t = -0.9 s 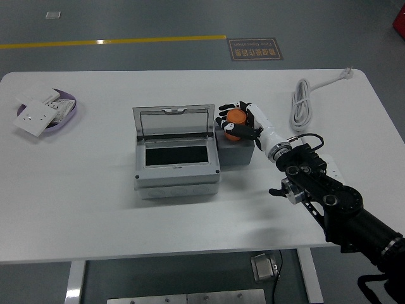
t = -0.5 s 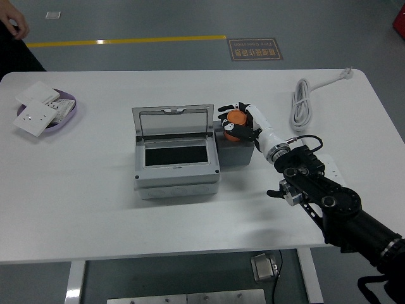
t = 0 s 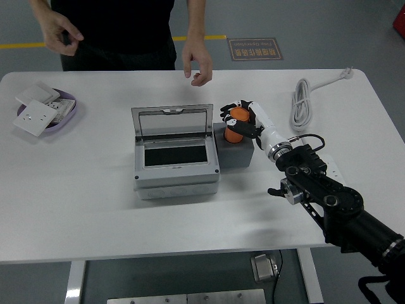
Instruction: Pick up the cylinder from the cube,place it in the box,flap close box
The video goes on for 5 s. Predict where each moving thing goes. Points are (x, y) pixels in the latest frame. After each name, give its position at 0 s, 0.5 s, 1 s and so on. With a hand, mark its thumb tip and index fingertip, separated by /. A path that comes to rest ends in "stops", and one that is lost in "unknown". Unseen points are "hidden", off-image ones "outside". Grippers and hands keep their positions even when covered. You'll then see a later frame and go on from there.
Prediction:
orange cylinder: (237, 124) (248, 111) (182, 123) (173, 137) (175, 145) (175, 151) (175, 153) hidden hidden hidden hidden
transparent hinged box lid: (173, 121) (173, 121) (173, 121) (173, 121) (173, 121) (173, 121) (173, 121) (173, 122) (173, 123) (174, 135) (176, 150)
white and black robot hand: (227, 121)/(221, 110) (236, 105)/(232, 96) (159, 127)/(152, 123) (155, 145)/(149, 134) (157, 153)/(147, 136) (158, 158)/(147, 140) (154, 149)/(146, 133) (145, 122)/(138, 103) (150, 111)/(145, 93) (169, 141)/(164, 122) (169, 156)/(164, 134)
human hand on the left: (82, 39)/(71, 54) (152, 100)/(130, 128) (154, 108)/(134, 138) (154, 108)/(134, 137) (155, 108)/(134, 137) (155, 108)/(134, 137) (154, 108)/(134, 137) (153, 107)/(134, 137) (152, 108)/(134, 136) (153, 113)/(134, 140) (113, 83)/(100, 111)
human hand on the right: (187, 77)/(193, 84) (203, 105)/(221, 122) (199, 105)/(216, 124) (195, 106)/(216, 133) (197, 106)/(216, 134) (199, 106)/(216, 134) (199, 105)/(216, 133) (199, 106)/(216, 133) (201, 107)/(216, 134) (202, 111)/(218, 133) (187, 101)/(201, 111)

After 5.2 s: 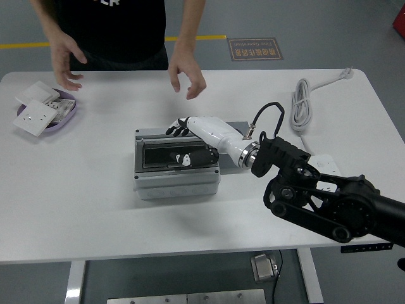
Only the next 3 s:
white and black robot hand: (171, 155)/(166, 133) (216, 114)/(216, 96) (283, 85)/(285, 72) (312, 73)/(315, 58) (330, 72)/(331, 52) (330, 72)/(329, 53) (320, 72)/(319, 55)

